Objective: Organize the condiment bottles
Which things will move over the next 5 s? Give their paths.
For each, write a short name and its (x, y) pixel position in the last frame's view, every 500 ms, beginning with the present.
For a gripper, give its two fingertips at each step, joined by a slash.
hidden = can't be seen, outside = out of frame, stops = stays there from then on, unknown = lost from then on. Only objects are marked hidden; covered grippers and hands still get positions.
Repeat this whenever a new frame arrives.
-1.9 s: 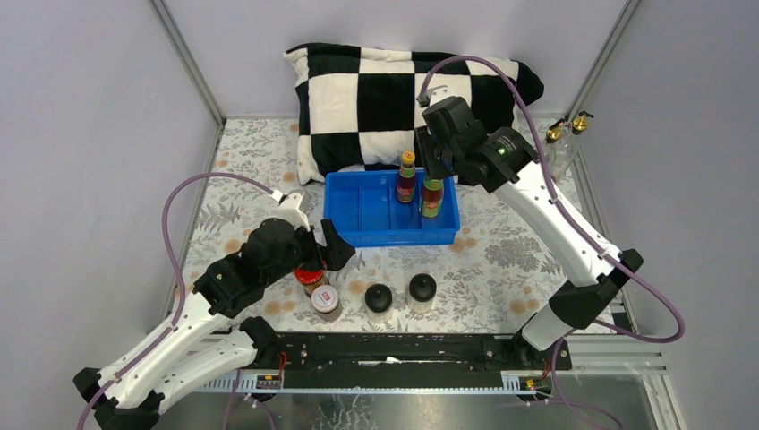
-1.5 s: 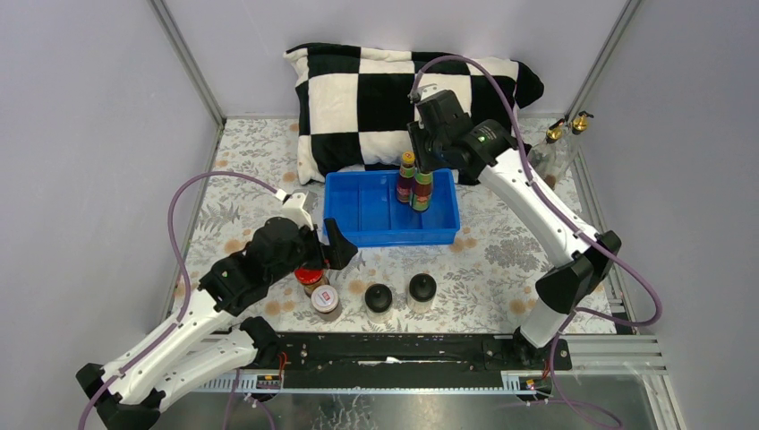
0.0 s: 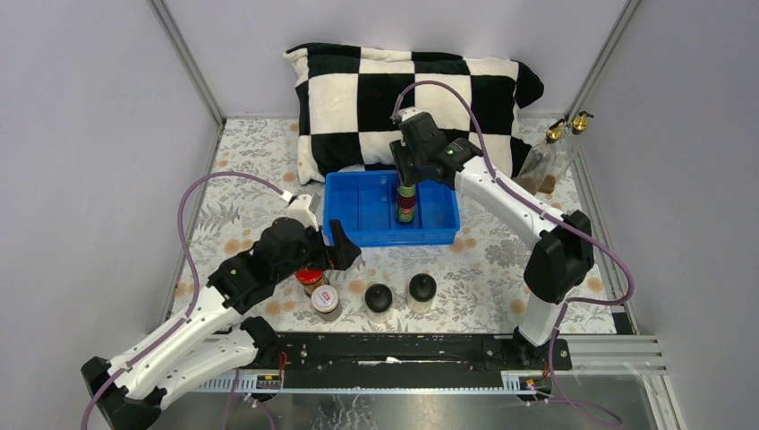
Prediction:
left gripper: (361, 251)/(336, 221) (361, 250)/(337, 220) (362, 249)/(338, 219) (363, 246)/(337, 216) (362, 243)/(336, 213) (361, 244)/(334, 214) (364, 247)/(337, 217) (368, 252)/(338, 222) (369, 260)/(339, 228) (370, 266)/(341, 232) (370, 267)/(342, 233)
right gripper: (400, 182)/(416, 182) (418, 195)/(436, 195) (437, 208)/(455, 208) (454, 222)/(474, 222) (463, 231)/(484, 230) (466, 236)/(488, 235) (472, 246)/(495, 245) (475, 260)/(499, 259) (464, 285)/(487, 280) (437, 304)/(456, 294) (424, 308)/(443, 297)

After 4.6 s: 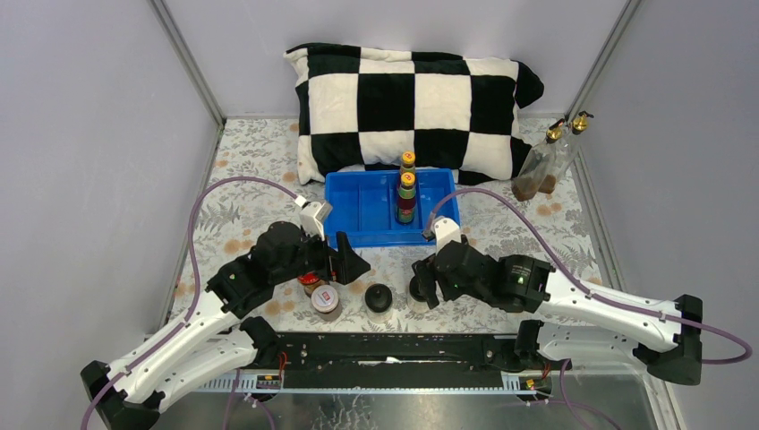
left gripper: (370, 267)/(342, 233) (370, 267)/(342, 233) (370, 267)/(342, 233) (370, 267)/(342, 233) (370, 267)/(342, 233) (370, 266)/(342, 232) (371, 260)/(343, 227) (370, 253)/(343, 220) (365, 243)/(340, 210) (362, 239)/(336, 207) (360, 238)/(332, 205)
right gripper: (431, 308)/(448, 297) (422, 308)/(440, 297) (424, 301)/(443, 295) (422, 300)/(441, 295) (416, 302)/(436, 296) stops

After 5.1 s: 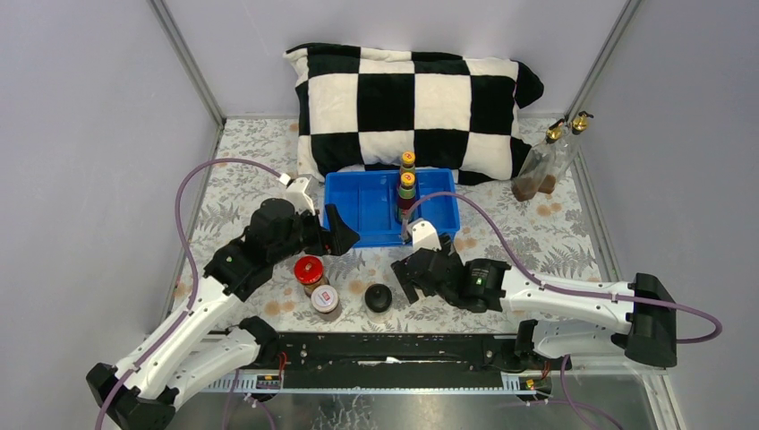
black-lidded shaker jar: (421, 292) (422, 283) (422, 282) (422, 280) (422, 280) (421, 280) (421, 279) (419, 276) (410, 267) (394, 250) (379, 231)
right gripper: (412, 303)/(435, 293) (408, 286)/(434, 280) (414, 294)/(435, 285) (415, 292)/(435, 285) (415, 292)/(435, 285) (414, 291)/(434, 284) (413, 291)/(434, 283) (411, 288)/(431, 281) (401, 279)/(422, 272) (383, 263)/(405, 254) (368, 244)/(390, 236)

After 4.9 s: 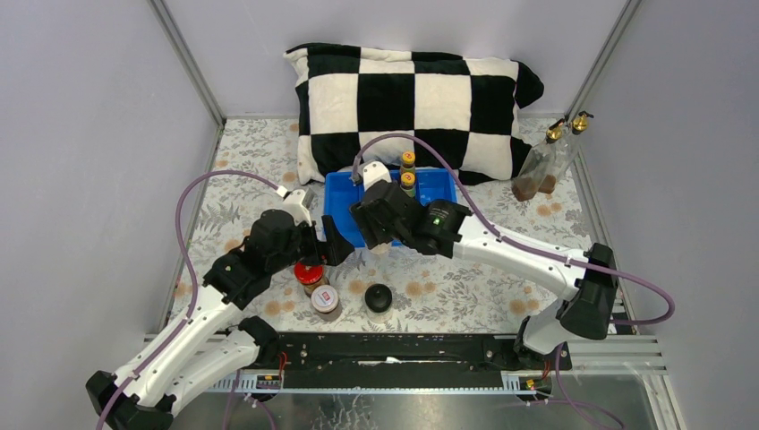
black-lidded shaker jar: (379, 234) (376, 208) (383, 191) (384, 182) (379, 180) (377, 184) stops
right gripper: (369, 248)/(390, 240) (365, 215)/(387, 208) (373, 193)/(394, 189) (375, 181)/(395, 177) (369, 177)/(389, 174) (368, 180)/(388, 177) (367, 186)/(388, 182) (366, 188)/(387, 183) (363, 183)/(387, 177) (366, 180)/(392, 176) (389, 211)/(412, 207)

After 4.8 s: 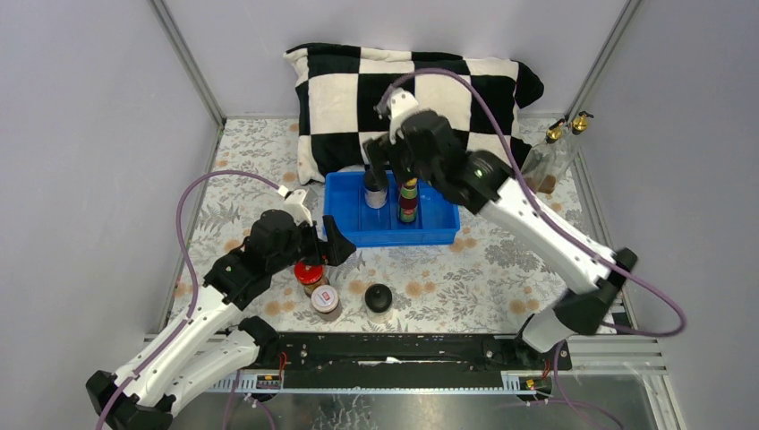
black-lidded shaker jar: (378, 303) (378, 303) hidden hidden hidden hidden hidden hidden (372, 219) (375, 204) (375, 201)
left gripper: (356, 248)/(328, 216) (354, 248)/(327, 216) (351, 247)/(322, 216) (344, 244)/(314, 214) (334, 242)/(302, 212) (330, 241)/(296, 211) stops
right gripper: (378, 181)/(403, 181) (404, 263)/(423, 253) (394, 301)/(412, 288) (386, 332)/(402, 316) (382, 328)/(400, 313) (381, 324)/(398, 310) (381, 319)/(397, 307) (381, 315)/(396, 304) (372, 251)/(391, 243) (369, 212)/(389, 205) (367, 206)/(387, 201)

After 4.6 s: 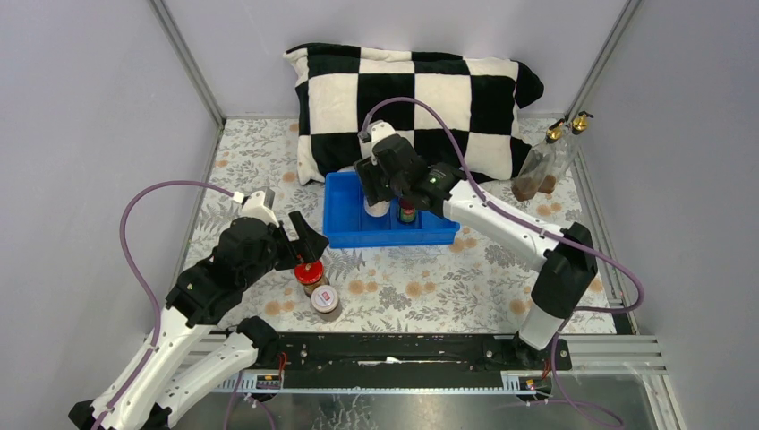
left gripper: (328, 241)/(295, 211) (328, 241)/(295, 211) (328, 241)/(295, 211) (328, 241)/(295, 211) (328, 241)/(295, 211) (328, 241)/(295, 211) (328, 241)/(295, 211) (330, 241)/(296, 211) (337, 230)/(309, 198) (345, 224)/(318, 191) (351, 220)/(326, 186)
right gripper: (369, 204)/(389, 198) (367, 207)/(387, 201) (366, 213)/(386, 206) (366, 216)/(386, 209) (363, 216)/(385, 209) (361, 217)/(385, 209) (361, 215)/(385, 208) (364, 207)/(388, 200) (392, 212)/(415, 205) (412, 232)/(434, 225) (426, 253)/(448, 246)

